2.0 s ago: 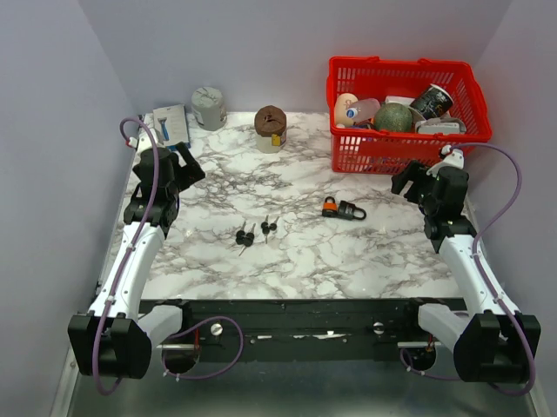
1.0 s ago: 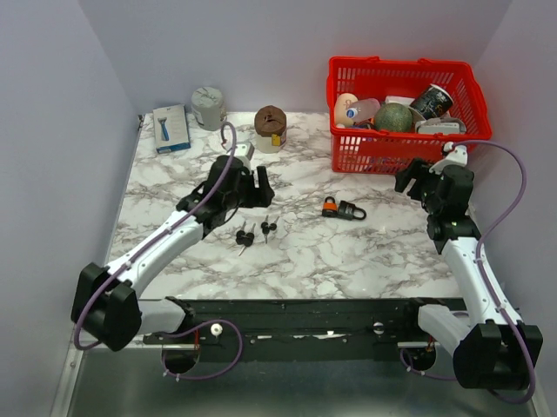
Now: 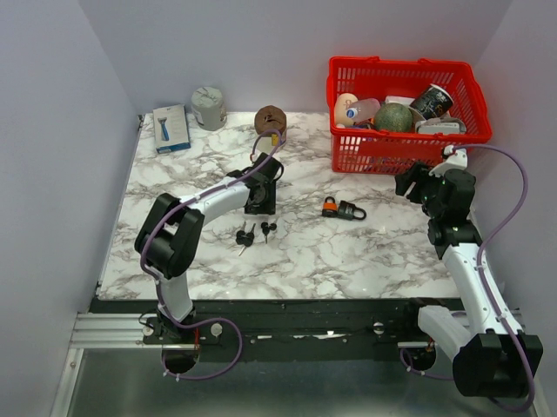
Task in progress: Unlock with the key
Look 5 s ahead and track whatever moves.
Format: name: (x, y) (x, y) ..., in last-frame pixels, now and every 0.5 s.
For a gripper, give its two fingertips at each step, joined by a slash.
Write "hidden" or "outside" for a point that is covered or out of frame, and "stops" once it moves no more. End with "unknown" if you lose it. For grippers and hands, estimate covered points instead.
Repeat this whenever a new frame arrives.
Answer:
robot's left gripper: (257, 213)/(270, 213) (260, 218)/(267, 218) (263, 219)/(265, 219) (262, 220)/(262, 220) (260, 209)/(260, 209) (260, 217)/(270, 217) (260, 220)/(273, 220) (261, 220)/(273, 220) (260, 220)/(272, 220) (258, 227)/(266, 227) (265, 227)/(265, 227)
robot's right gripper: (398, 175)/(417, 180) (397, 176)/(416, 180) (397, 176)/(415, 180) (396, 176)/(414, 180) (378, 181)/(395, 182) (360, 188)/(376, 188) (360, 188)/(376, 188) (356, 189)/(372, 188) (323, 201)/(338, 197) (320, 201)/(334, 197) (319, 203)/(334, 199)

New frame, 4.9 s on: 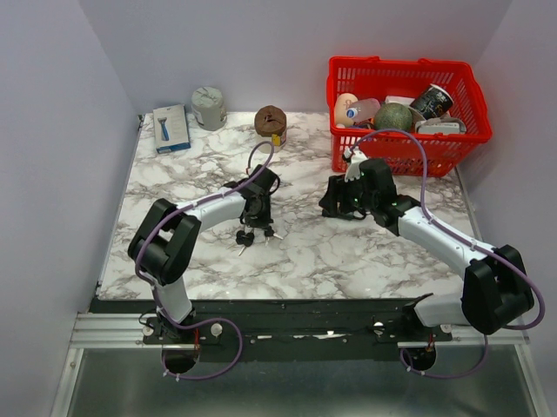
small black-headed key pair: (270, 234) (271, 235) (271, 235) (272, 235) (281, 247) (294, 270) (297, 278) hidden hidden hidden (299, 287)
robot's left gripper: (265, 227)/(265, 227) (264, 226)/(264, 226) (260, 228)/(271, 226) (263, 231)/(276, 229) (276, 231)/(278, 231) (279, 234)/(279, 234) (249, 207)/(274, 203) (233, 214)/(259, 209) (230, 213)/(256, 207) (225, 213)/(250, 206) (223, 214)/(248, 207)
robot's right gripper: (320, 203)/(334, 199) (317, 205)/(332, 200) (316, 207)/(330, 202) (315, 207)/(330, 203) (315, 207)/(329, 203) (314, 209)/(328, 205) (287, 263)/(298, 251) (287, 286)/(296, 271) (288, 285)/(296, 270) (291, 286)/(299, 272) (294, 279)/(294, 278)

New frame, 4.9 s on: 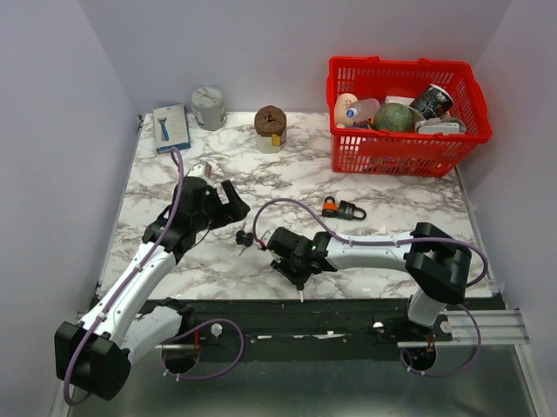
small black-headed key pair: (299, 287) hidden (308, 218) (304, 205) (301, 197) (301, 203) (300, 229) (299, 243) (298, 237) (294, 204) (290, 179)
robot's left gripper: (223, 214)/(248, 207) (231, 212)/(255, 207) (266, 207)/(286, 210) (288, 215)/(305, 217) (298, 212)/(305, 213) (301, 218)/(301, 218) (295, 245)/(295, 245) (293, 254)/(293, 254) (291, 250)/(294, 252) (272, 193)/(290, 195) (280, 170)/(287, 167)
robot's right gripper: (293, 281)/(296, 277) (296, 271)/(296, 271) (306, 213)/(306, 213) (303, 191)/(303, 191) (302, 190)/(302, 190) (302, 193)/(304, 193) (300, 220)/(306, 214) (298, 239)/(299, 236) (297, 237)/(297, 237) (296, 198)/(296, 198) (295, 173)/(295, 173)

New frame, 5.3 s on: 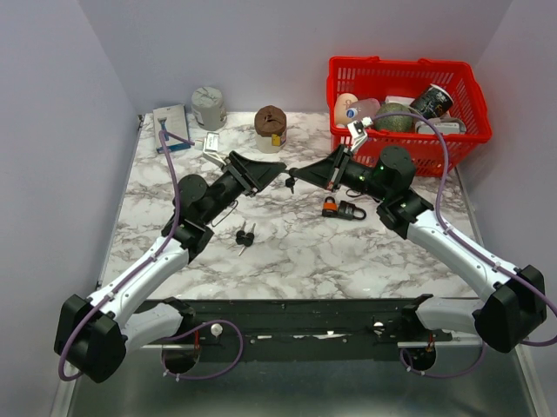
small black-headed key pair: (291, 178) (292, 176) (305, 181) (305, 185) (308, 201) (309, 205) (309, 207) (349, 194) (368, 194) stops
robot's left gripper: (279, 165)/(284, 162) (285, 160)/(285, 160) (294, 164)/(294, 164) (306, 170)/(306, 170) (309, 184)/(309, 184) (310, 183)/(310, 183) (306, 177)/(316, 178) (299, 183)/(323, 179) (304, 209)/(327, 208) (313, 207)/(334, 208) (317, 209)/(336, 210)
robot's right gripper: (295, 173)/(295, 173) (295, 172)/(295, 172) (307, 168)/(315, 171) (320, 189)/(325, 184) (311, 199)/(314, 194) (309, 201)/(310, 200) (310, 202)/(310, 202) (355, 187)/(355, 187) (374, 189)/(374, 189) stops

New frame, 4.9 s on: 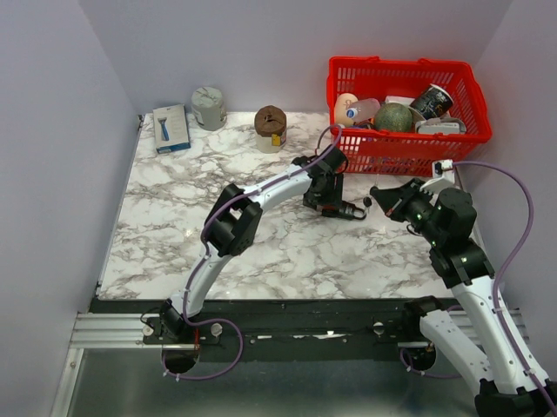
small black-headed key pair: (371, 195) (369, 195) (368, 196) (367, 196) (368, 197) (366, 201) (339, 217) (314, 229) (312, 227) stops
orange and black padlock: (330, 207) (330, 207) (330, 207) (330, 207) (330, 207) (326, 215) (310, 214) (310, 203) stops
robot's left gripper: (316, 208)/(335, 209) (320, 211)/(336, 212) (321, 212)/(335, 214) (321, 213)/(335, 215) (323, 213)/(336, 215) (320, 217)/(334, 218) (298, 215)/(311, 210) (306, 206)/(317, 200) stops
robot's right gripper: (375, 191)/(375, 191) (373, 191)/(373, 191) (372, 192)/(372, 192) (372, 192)/(372, 192) (371, 193)/(371, 193) (370, 196)/(370, 196) (341, 215)/(341, 215) (316, 226)/(316, 226) (315, 224)/(315, 224) stops

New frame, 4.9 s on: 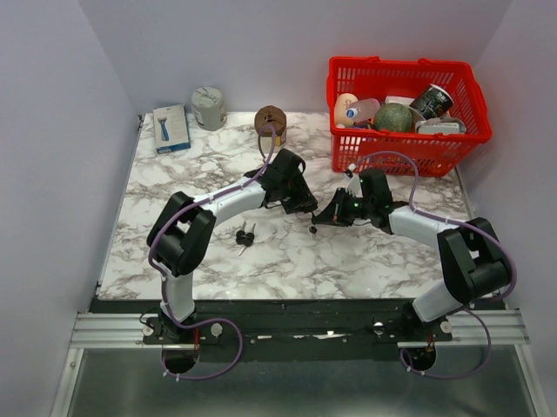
small black-headed key pair: (313, 224) (315, 222) (314, 222) (313, 222) (312, 221) (311, 220) (311, 216) (312, 214) (317, 205) (320, 200) (322, 203)
orange and black padlock: (309, 203) (311, 201) (311, 201) (309, 202) (308, 202) (307, 202) (309, 201) (310, 199) (317, 185) (321, 176) (321, 181)
robot's left gripper: (304, 208)/(315, 201) (305, 206)/(316, 199) (306, 205)/(317, 198) (305, 206)/(316, 199) (304, 206)/(316, 199) (303, 206)/(314, 199) (306, 207)/(316, 200) (306, 205)/(317, 198) (314, 195)/(324, 189) (318, 187)/(326, 182) (318, 189)/(326, 184)
robot's right gripper: (315, 220)/(315, 220) (318, 218)/(318, 218) (318, 217)/(318, 217) (316, 218)/(316, 218) (315, 217)/(315, 217) (314, 216)/(314, 216) (314, 212)/(314, 212) (315, 210)/(315, 210) (321, 201)/(321, 201) (325, 194)/(325, 194) (328, 194)/(330, 195)

